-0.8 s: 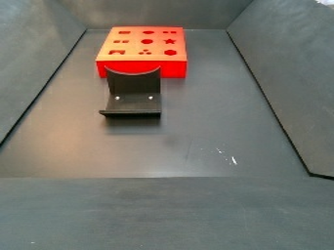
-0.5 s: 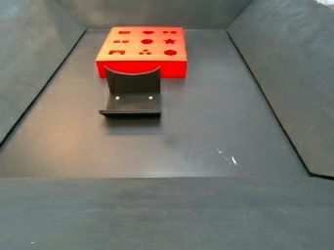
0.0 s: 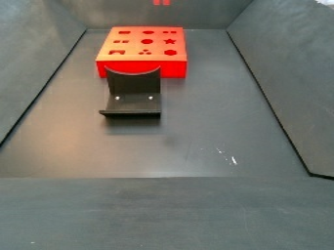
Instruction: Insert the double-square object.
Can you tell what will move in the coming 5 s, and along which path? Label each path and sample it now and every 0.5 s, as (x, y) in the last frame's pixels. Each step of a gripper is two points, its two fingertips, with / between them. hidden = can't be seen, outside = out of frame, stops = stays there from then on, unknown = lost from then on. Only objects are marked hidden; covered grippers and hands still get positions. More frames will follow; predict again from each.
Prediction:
red double-square peg: (162, 2) (151, 2) (140, 5) (130, 7) (125, 14) (122, 16) (120, 17) (114, 18) (116, 20) (118, 23) (118, 26)
robot gripper: outside outside outside outside outside (110, 1)/(130, 0) (108, 1)/(127, 1) (102, 4)/(121, 3) (104, 6)/(123, 5) (106, 9)/(125, 9) (107, 13)/(125, 13)

